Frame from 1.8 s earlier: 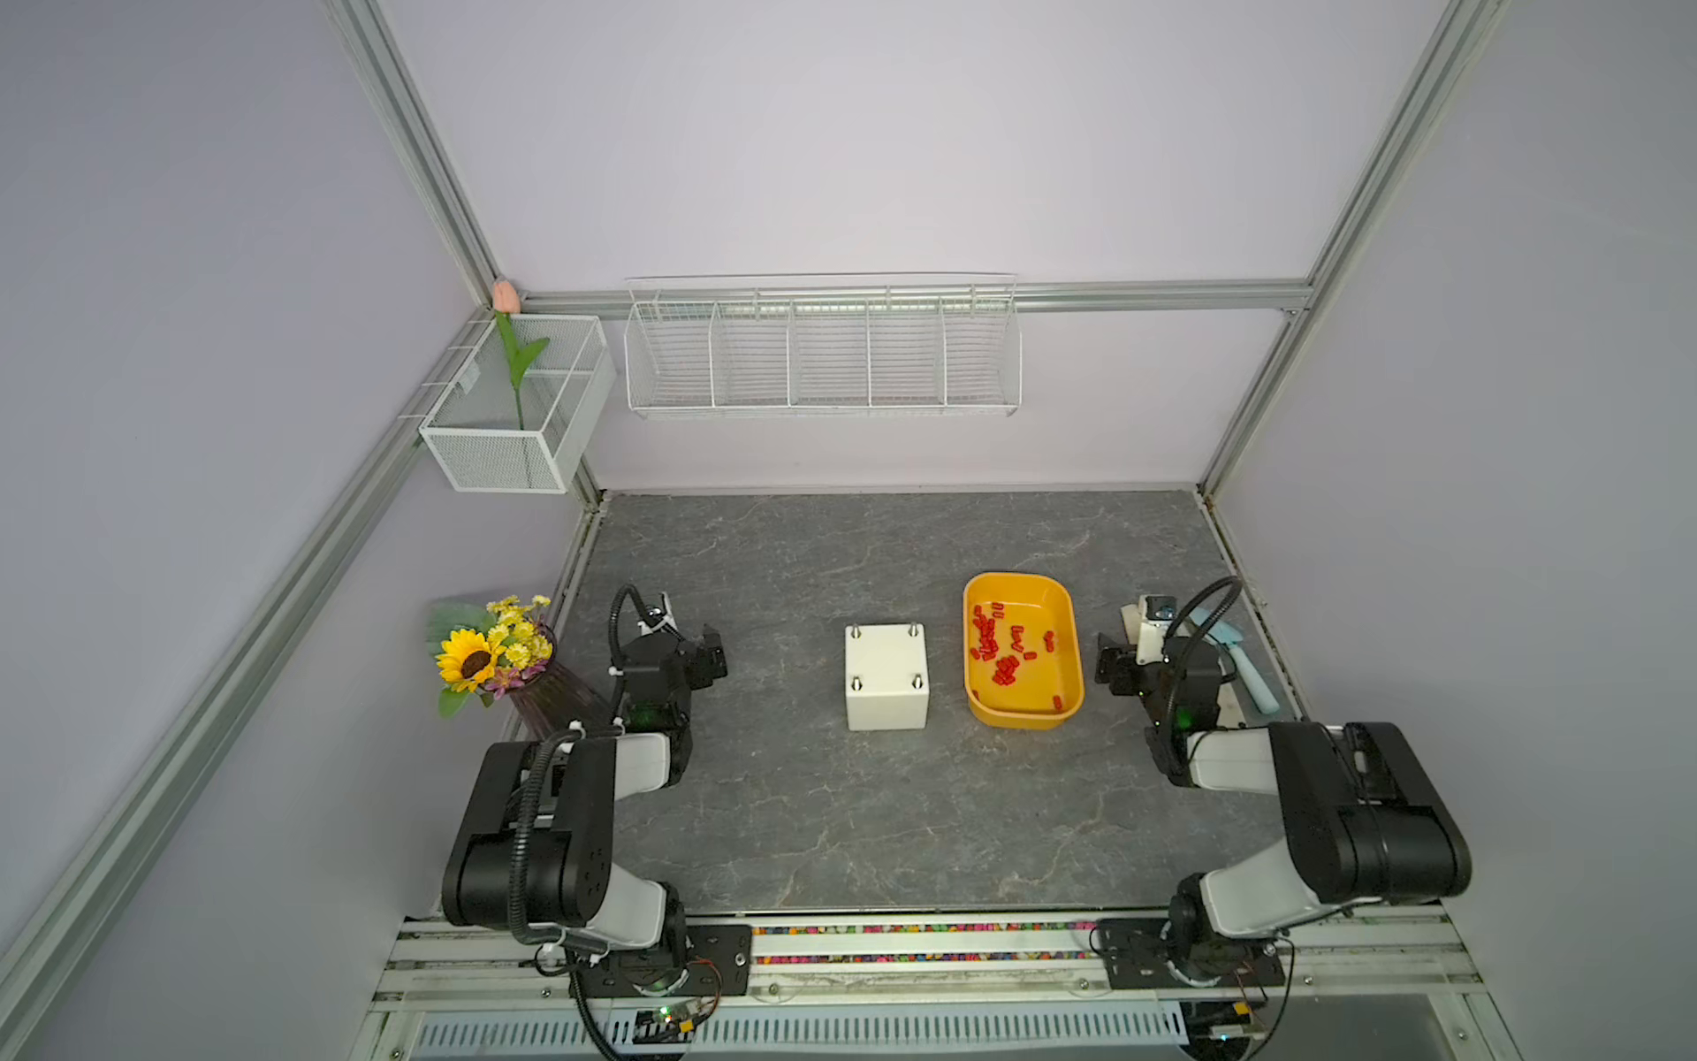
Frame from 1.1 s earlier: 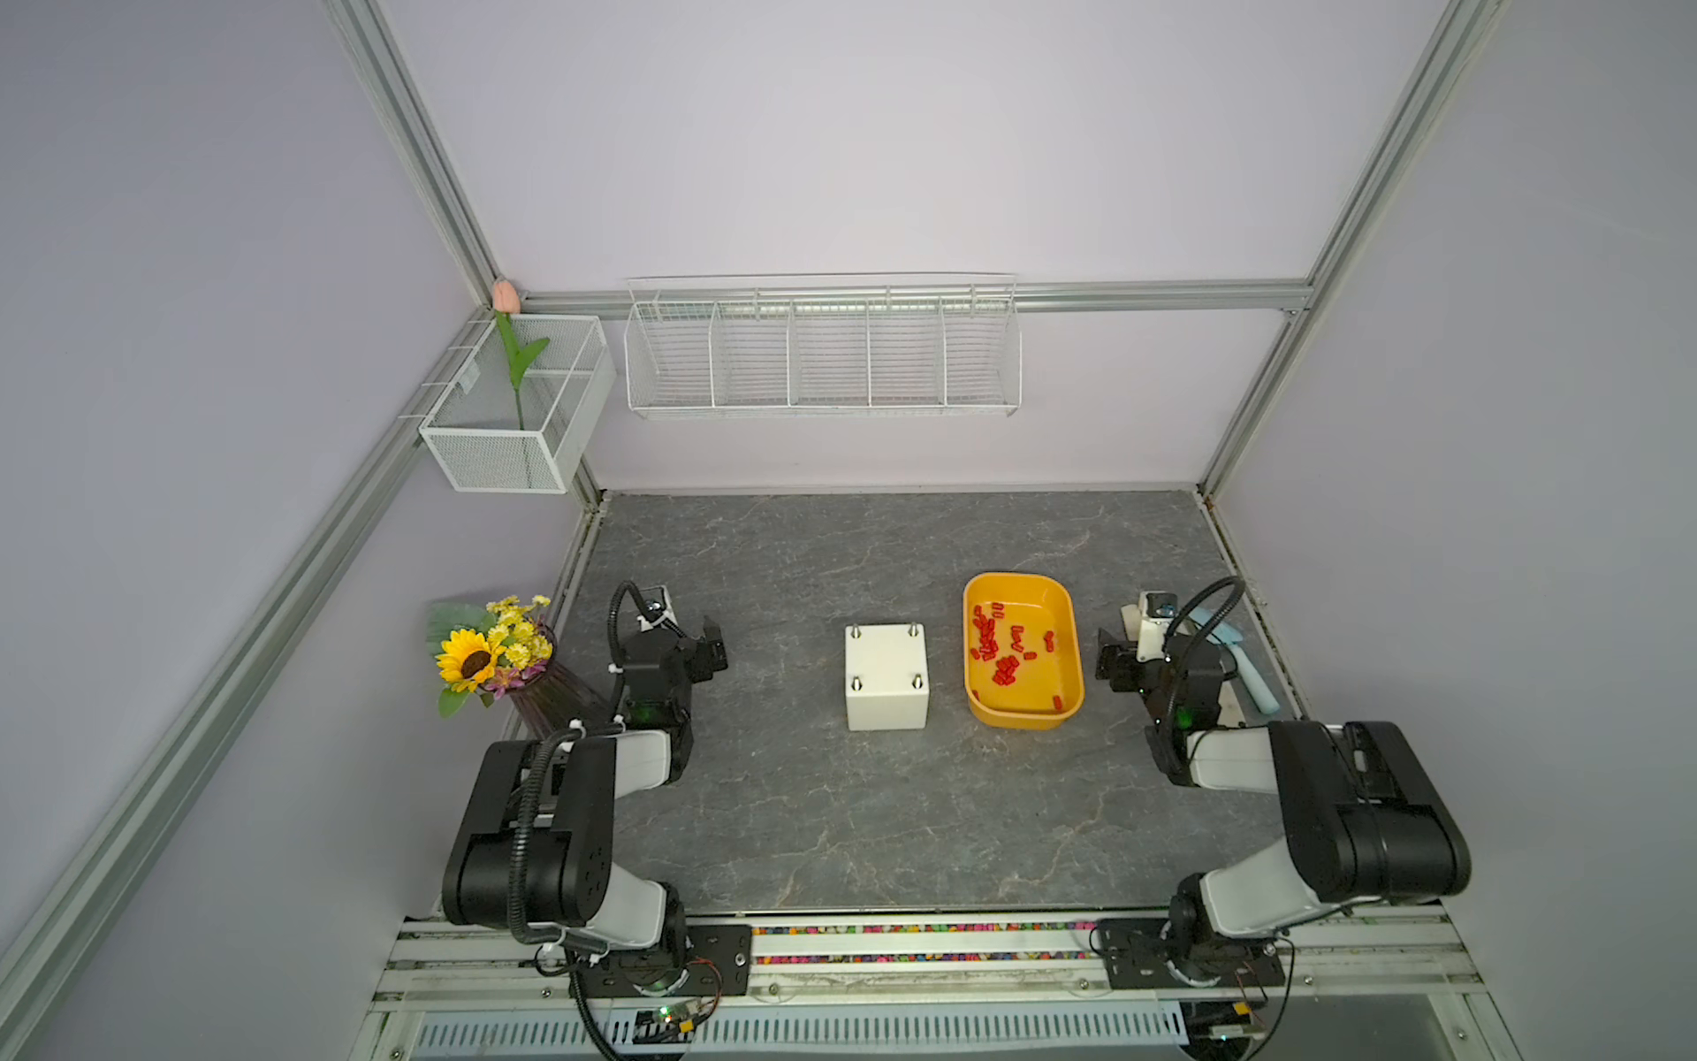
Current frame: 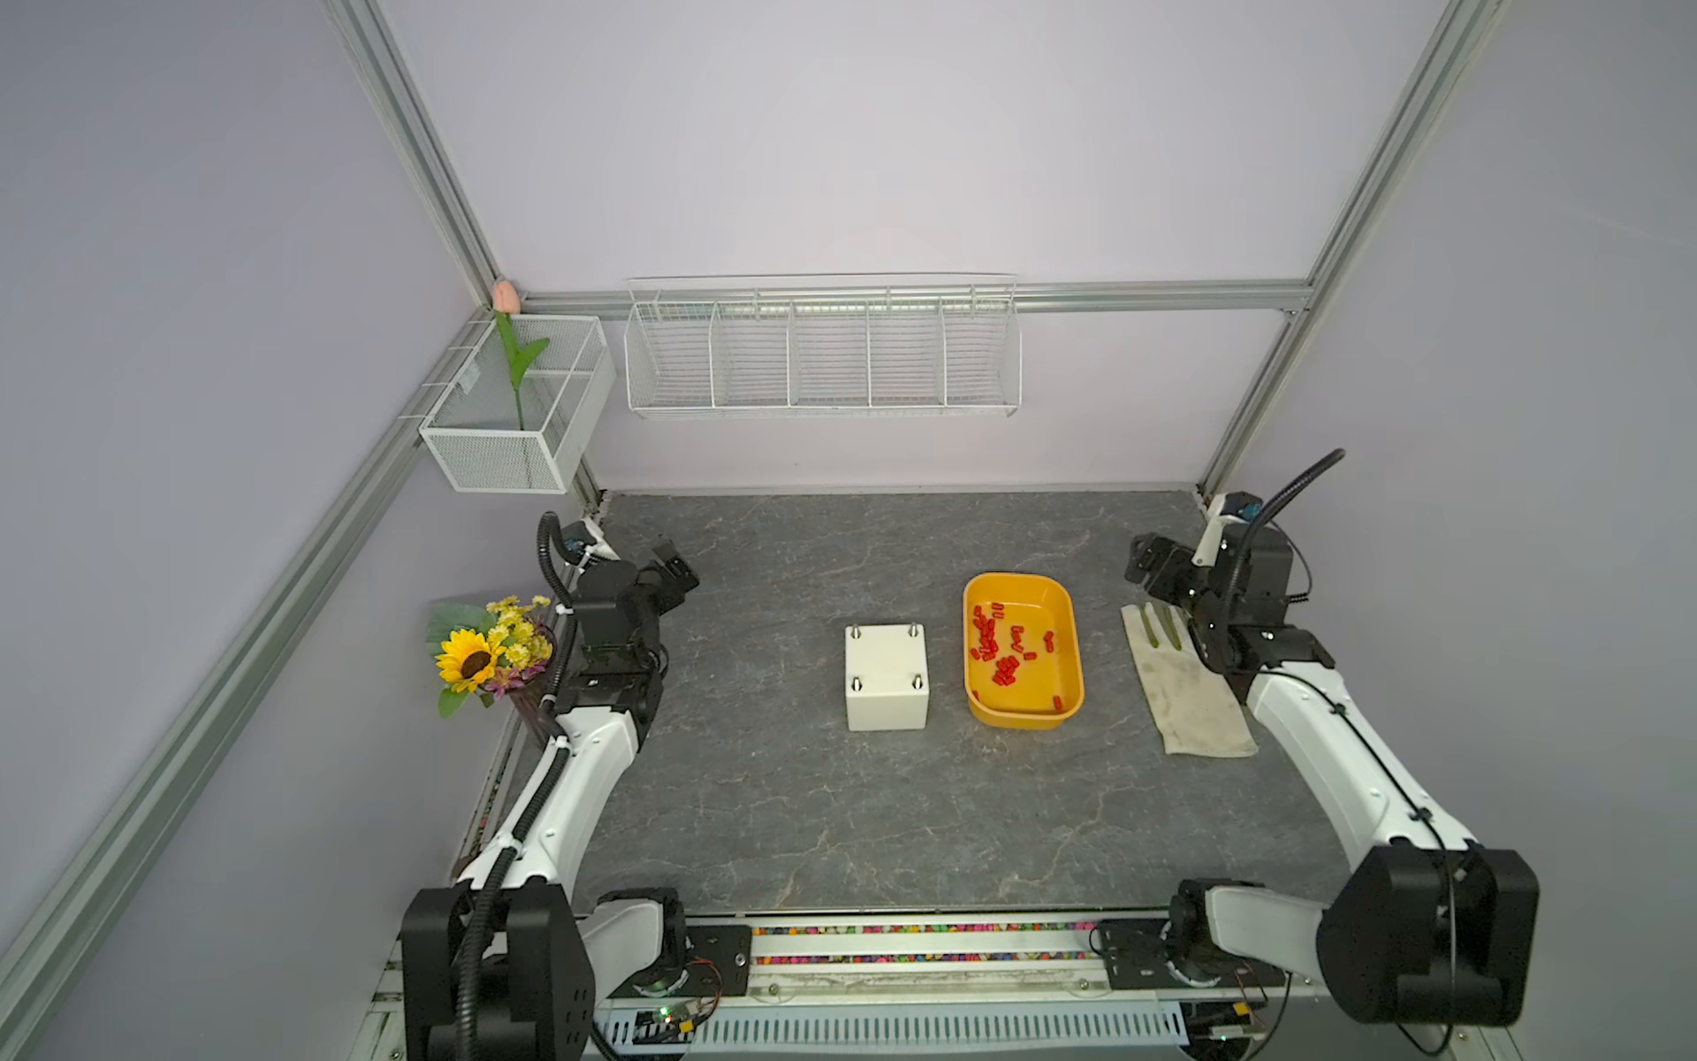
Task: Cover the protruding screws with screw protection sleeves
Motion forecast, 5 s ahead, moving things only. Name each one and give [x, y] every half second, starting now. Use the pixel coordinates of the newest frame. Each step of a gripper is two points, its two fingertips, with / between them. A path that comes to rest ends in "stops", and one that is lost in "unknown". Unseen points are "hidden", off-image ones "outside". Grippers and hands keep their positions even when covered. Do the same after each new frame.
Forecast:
robot's left gripper: [604, 575]/[667, 539] [721, 594]/[754, 579] [796, 661]/[825, 652] [817, 666]/[850, 657] [819, 664]/[851, 654] stops
robot's right gripper: [1134, 541]/[1192, 564] [1058, 600]/[1091, 607] [1021, 638]/[1051, 637] [1004, 639]/[1041, 636] [1000, 642]/[1031, 640] [1000, 653]/[1025, 651] stops

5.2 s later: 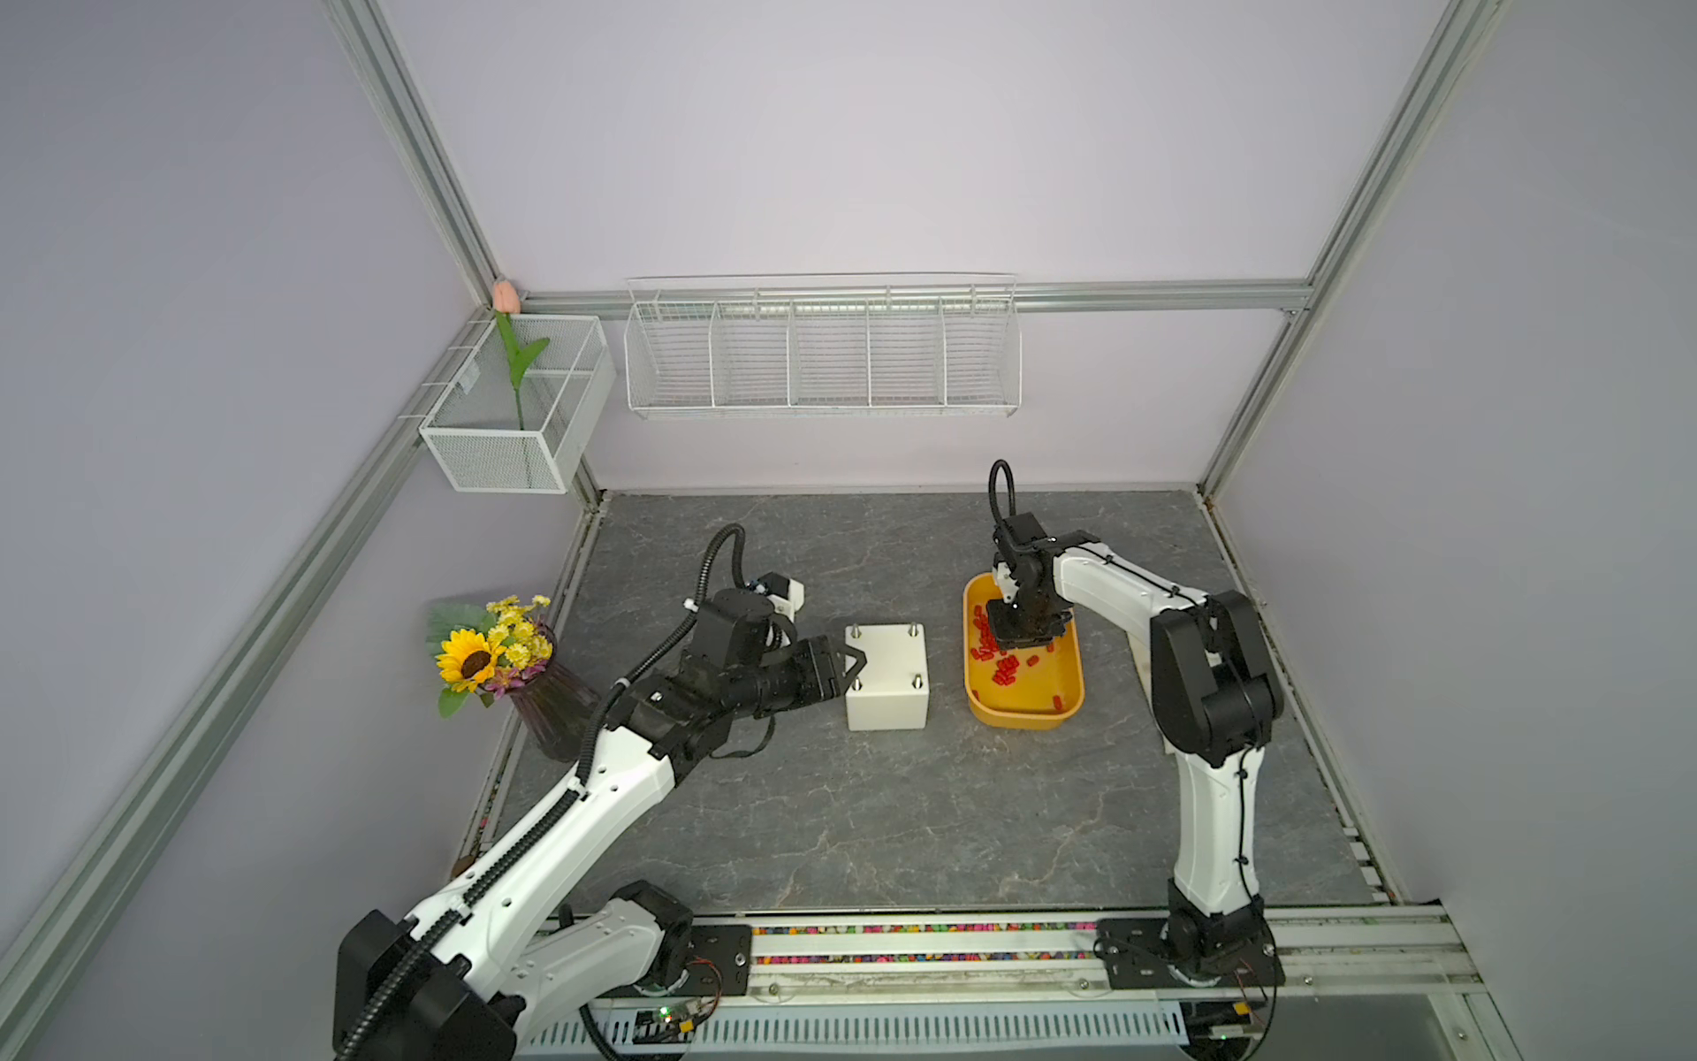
robot's left gripper: [832, 669]/[864, 659] [832, 671]/[865, 661] [833, 674]/[865, 663] [833, 674]/[865, 663] [832, 669]/[864, 659] [877, 602]/[892, 597] [942, 555]/[951, 554] [984, 558]/[994, 559] stops
robot's right gripper: [1000, 646]/[1017, 645] [997, 646]/[1013, 644] [998, 644]/[1009, 643] [1003, 647]/[1009, 646] [1012, 611]/[1018, 611] [987, 574]/[992, 575] [985, 549]/[989, 549] [993, 539]/[996, 540] stops

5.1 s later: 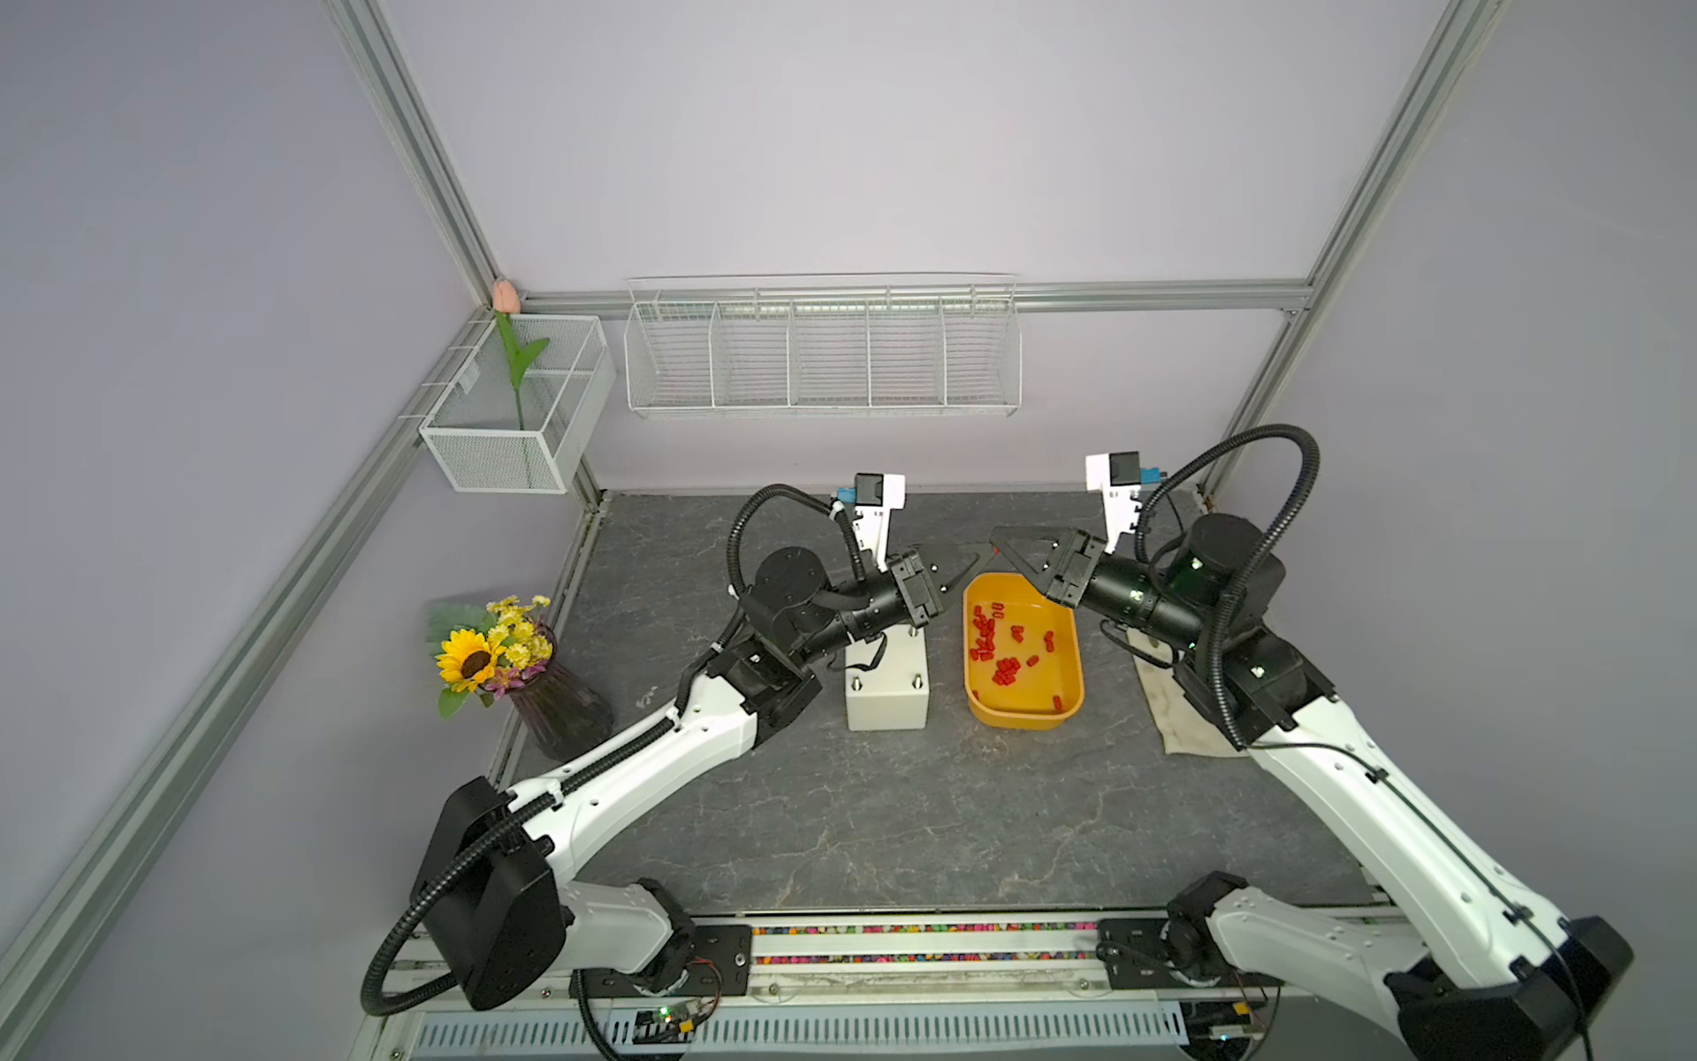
red screw protection sleeve: [989, 544] [986, 544] [958, 564] [951, 587] [958, 606] [960, 607] [960, 608] [960, 610] [965, 606] [975, 594] [970, 582]
robot's left gripper: [991, 551]/[991, 552] [981, 557]/[983, 557] [941, 561]/[943, 561] [942, 601]/[943, 602] [951, 611]/[952, 612] [953, 614]/[954, 615] [955, 616]/[956, 617] [955, 616]/[956, 617] [955, 615]/[956, 616] [932, 592]/[945, 598] [946, 575]/[959, 581]
robot's right gripper: [991, 534]/[993, 535] [1009, 538]/[1024, 544] [1037, 570]/[1072, 576] [1004, 609]/[1018, 607] [978, 617]/[982, 610] [965, 611]/[967, 603] [963, 608]/[965, 603] [964, 610]/[965, 606] [965, 608]/[965, 608] [984, 590]/[984, 589] [975, 584]/[975, 584]

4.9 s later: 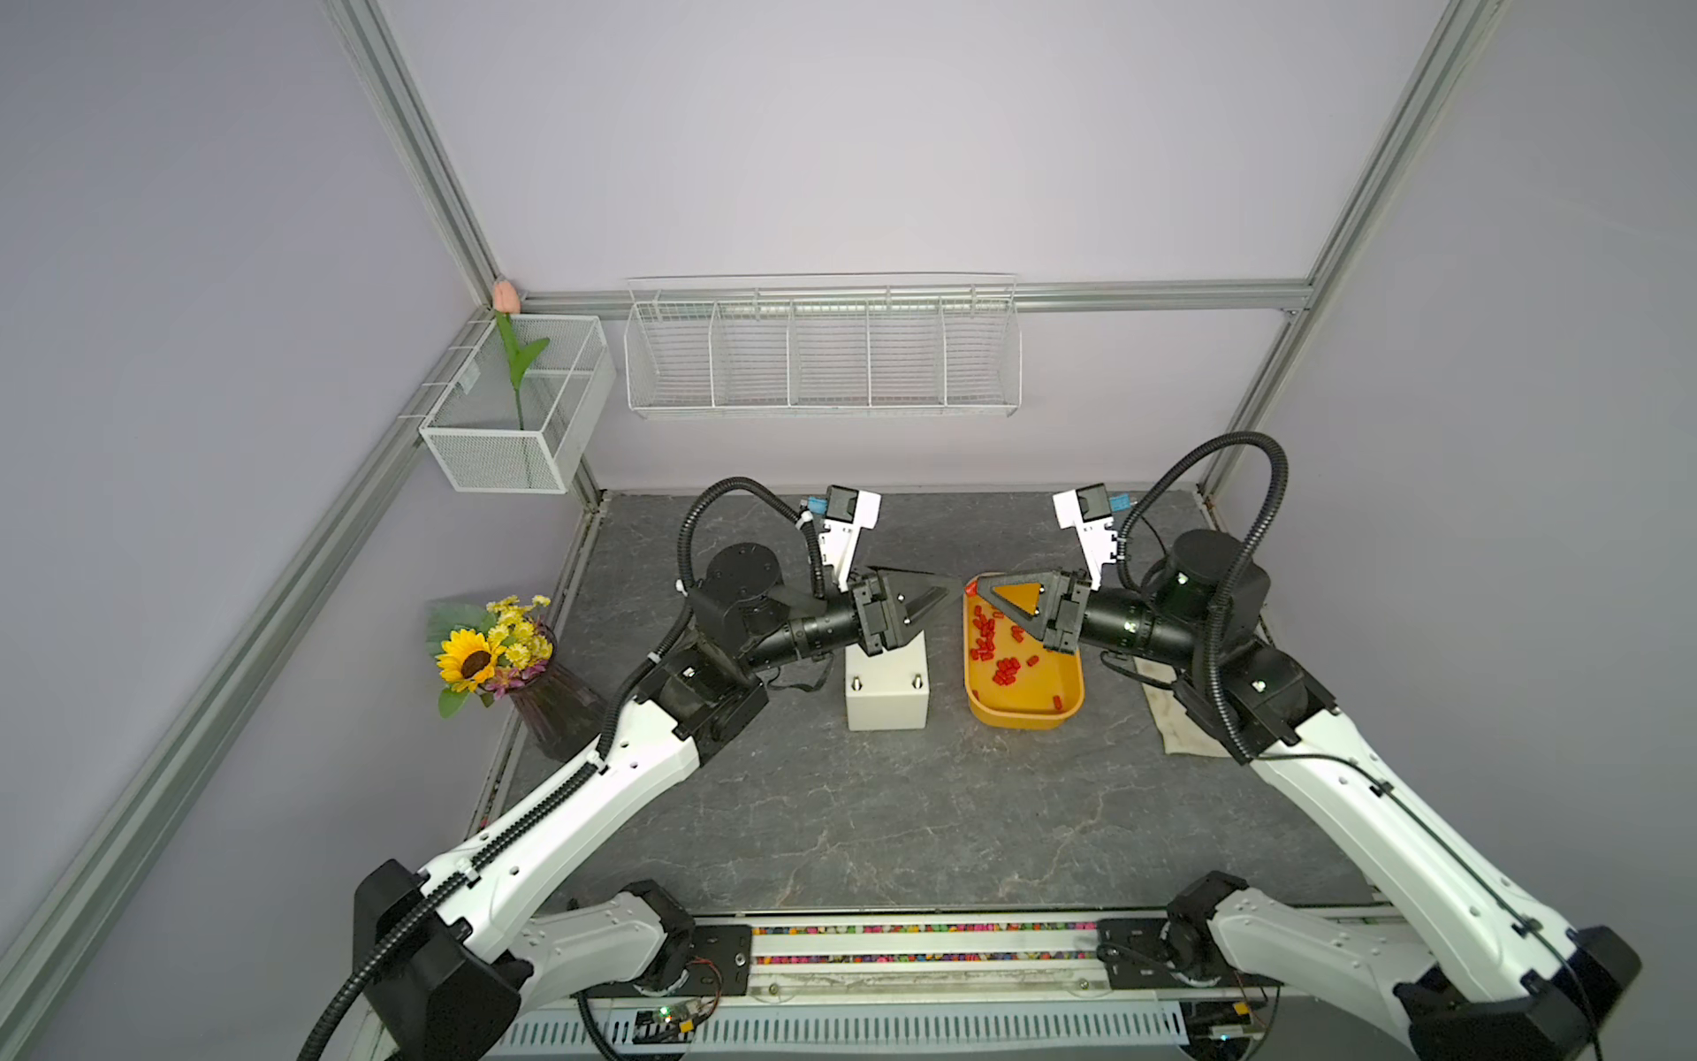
robot's left gripper: [945, 580]/[959, 586] [958, 581]/[967, 584] [965, 583]/[966, 583] [968, 597]/[969, 598] [972, 611]/[973, 612] [973, 614]/[974, 615] [973, 614]/[974, 615] [973, 614]/[974, 615] [973, 613]/[974, 615] [926, 592]/[937, 598] [846, 607]/[874, 603]
robot's right gripper: [976, 585]/[977, 585] [974, 576]/[975, 576] [973, 577]/[976, 575] [1006, 591]/[1018, 585] [999, 607]/[1004, 599] [990, 606]/[990, 598] stops

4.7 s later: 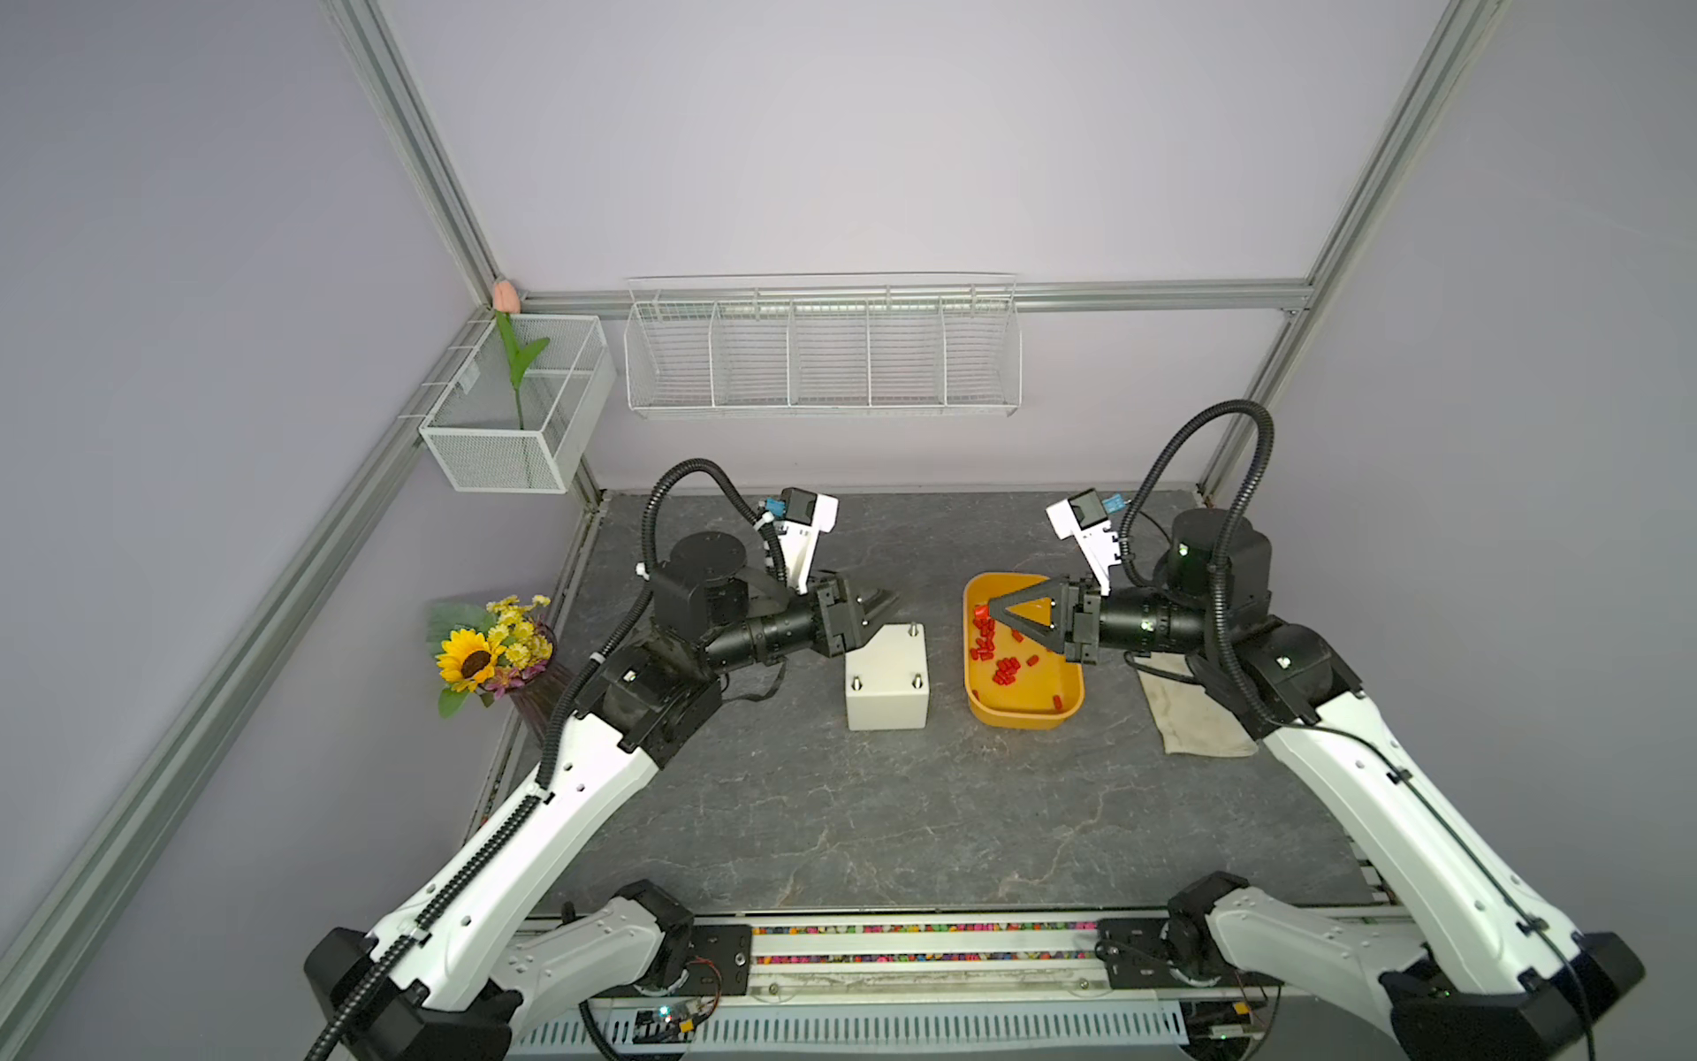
red screw protection sleeve: [981, 607] [966, 610] [952, 613] [936, 613] [923, 621] [917, 621] hidden hidden hidden hidden hidden
robot's left gripper: [890, 586]/[909, 590] [812, 620]/[842, 610] [801, 631]/[836, 619] [818, 628]/[852, 619] [820, 639]/[853, 629] stops
robot's right gripper: [988, 609]/[989, 608] [979, 611]/[981, 611] [957, 607]/[960, 606] [942, 606]/[946, 605] [930, 611]/[933, 609] [920, 607]/[923, 605] stops

